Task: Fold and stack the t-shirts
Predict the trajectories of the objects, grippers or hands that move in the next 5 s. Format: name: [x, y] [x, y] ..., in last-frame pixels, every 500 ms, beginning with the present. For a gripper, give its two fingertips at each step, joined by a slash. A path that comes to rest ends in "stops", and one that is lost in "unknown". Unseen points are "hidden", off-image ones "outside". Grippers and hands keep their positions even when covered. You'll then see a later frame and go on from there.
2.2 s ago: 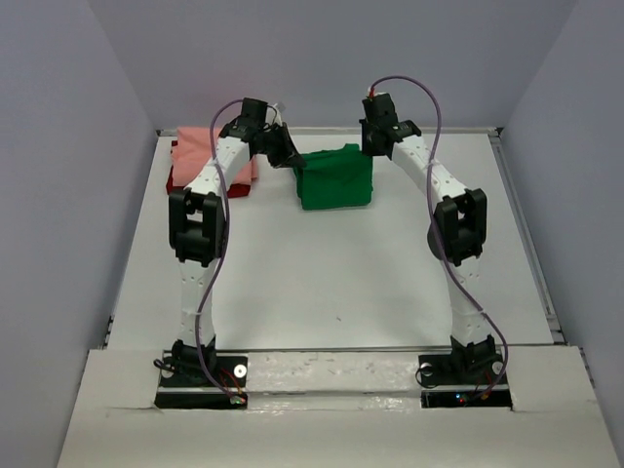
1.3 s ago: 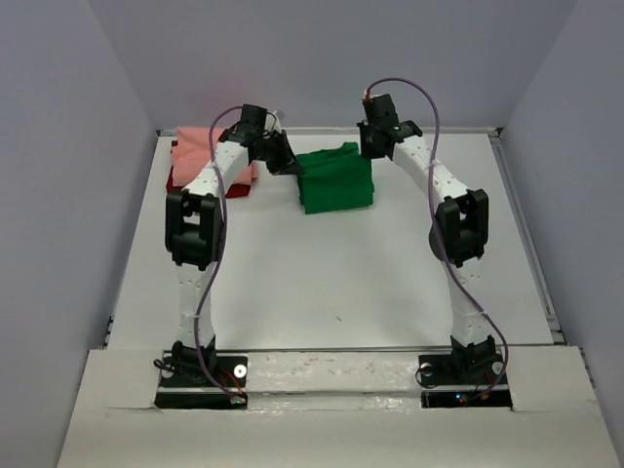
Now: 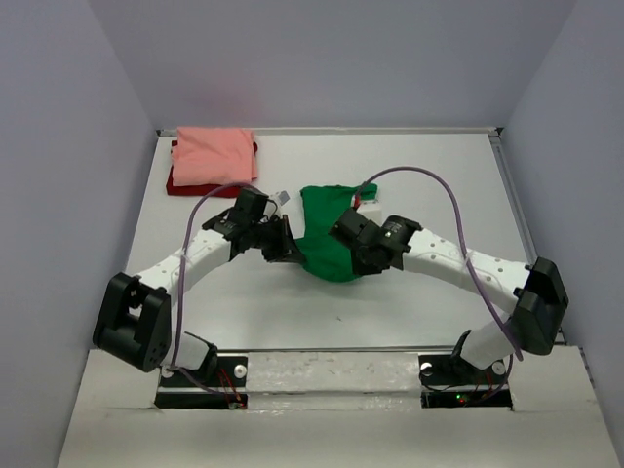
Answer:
green t-shirt: [334, 231] [343, 272] [343, 268] [346, 255] [347, 219] [353, 219] [356, 220] [361, 225] [361, 222] [355, 215] [355, 215]
robot's left gripper: [304, 259]/[304, 259] [303, 299]/[303, 299] [307, 288]/[307, 288] [320, 249]/[320, 249] [322, 187]/[322, 187] [337, 194]/[337, 194] [339, 214]/[339, 214] [340, 233]/[340, 233] [345, 195]/[345, 195] [331, 197]/[331, 197] [310, 179]/[331, 178]
robot's right gripper: [364, 266]/[364, 266] [360, 321]/[360, 321] [364, 297]/[364, 297] [379, 243]/[379, 243] [380, 192]/[380, 192] [384, 200]/[384, 200] [389, 201]/[389, 201] [383, 184]/[383, 184] [386, 187]/[386, 187] [383, 189]/[388, 188] [378, 179]/[397, 176]

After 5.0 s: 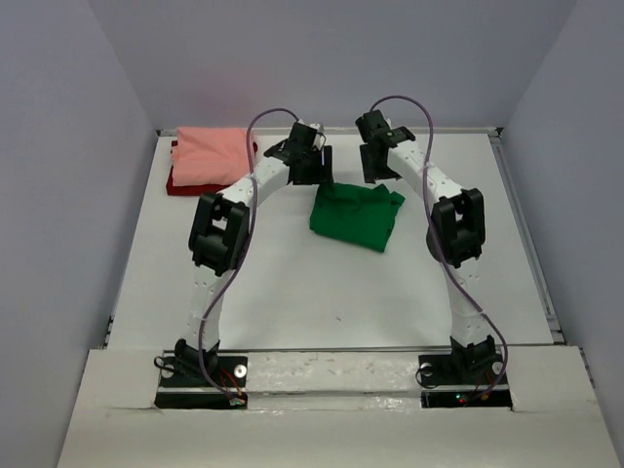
green t-shirt: [355, 215] [355, 215] [355, 215] [354, 216] [354, 219] [351, 224] stops
robot's left gripper: [312, 182]/[332, 181] [316, 162]/[316, 162] [334, 207]/[334, 207] [345, 196]/[345, 196] [350, 196]/[350, 196] [339, 214]/[339, 214] [335, 219]/[335, 219] [340, 195]/[340, 195] [336, 199]/[336, 199] [337, 208]/[337, 208] [335, 201]/[335, 201]
robot's right gripper: [378, 181]/[397, 177] [388, 187]/[388, 187] [375, 213]/[375, 213] [368, 227]/[368, 227] [365, 236]/[365, 236] [367, 236]/[367, 236] [372, 235]/[372, 235] [364, 193]/[364, 193] [363, 199]/[363, 199] [374, 199]/[374, 199] [370, 200]/[370, 200]

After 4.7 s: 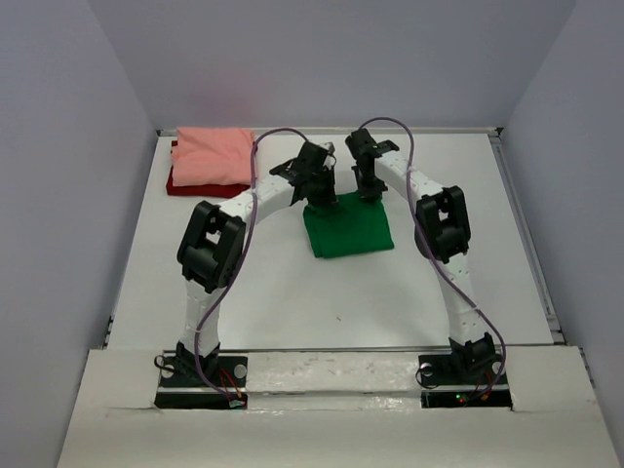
green t-shirt: [348, 225] [348, 225] [344, 222] [339, 217] [340, 217] [340, 216] [340, 216] [340, 216] [340, 216] [347, 215] [346, 209]
robot's left gripper: [338, 205]/[338, 205] [333, 201]/[333, 201] [320, 203]/[320, 203] [319, 196]/[319, 196] [312, 199]/[315, 198] [294, 159]/[315, 155] [276, 181]/[295, 173] [281, 209]/[295, 198] [298, 221]/[312, 212] [319, 219]/[332, 210] [326, 217]/[326, 217]
robot's right gripper: [372, 201]/[372, 201] [370, 200]/[370, 200] [370, 200]/[370, 200] [370, 200]/[370, 200] [371, 199]/[371, 199] [373, 196]/[378, 194] [390, 161]/[399, 159] [392, 176]/[402, 175] [391, 176]/[401, 174] [394, 172]/[404, 170] [395, 170]/[405, 169]

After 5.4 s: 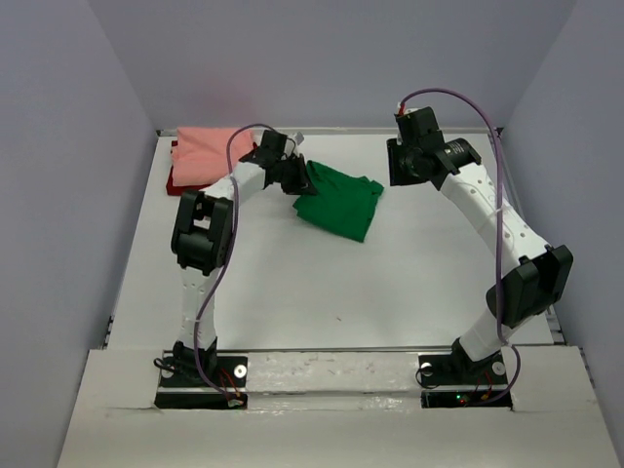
green t-shirt: [338, 201] [277, 146] [272, 148] [273, 131] [256, 122] [227, 120] [225, 133] [210, 140] [204, 143] stops
robot's left gripper: [315, 193]/[315, 193] [282, 136]/[282, 136] [260, 149]/[260, 149] [264, 120]/[264, 120] [247, 105]/[247, 105] [220, 108]/[220, 108] [204, 129]/[204, 129] [185, 142]/[185, 142] [177, 152]/[177, 152] [158, 160]/[184, 152] [133, 109]/[166, 99]
robot's right gripper: [394, 178]/[404, 176] [391, 188]/[400, 187] [392, 187]/[401, 186] [385, 192]/[394, 191] [381, 197]/[390, 196] [374, 204]/[383, 202] [372, 211]/[380, 209] [372, 213]/[380, 211] [371, 216]/[379, 214] [371, 221]/[379, 219] [371, 223]/[379, 221]

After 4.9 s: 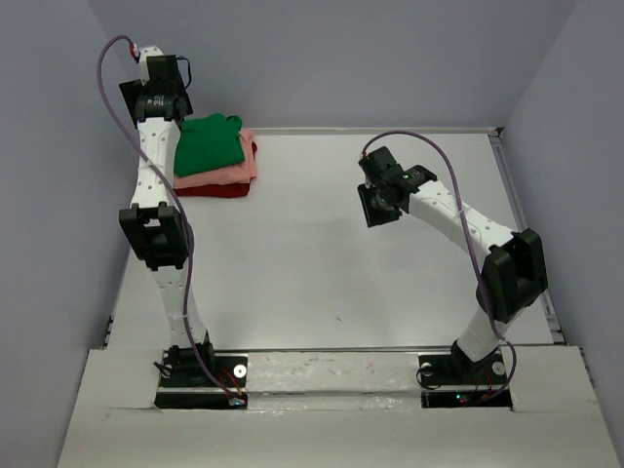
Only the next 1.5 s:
robot's left gripper: [139, 119]/[170, 111] [182, 133]/[216, 124] [208, 185]/[242, 179] [192, 192]/[225, 185]
robot's right gripper: [370, 224]/[378, 222] [380, 217]/[389, 215] [382, 215]/[405, 210] [404, 207]/[429, 205]

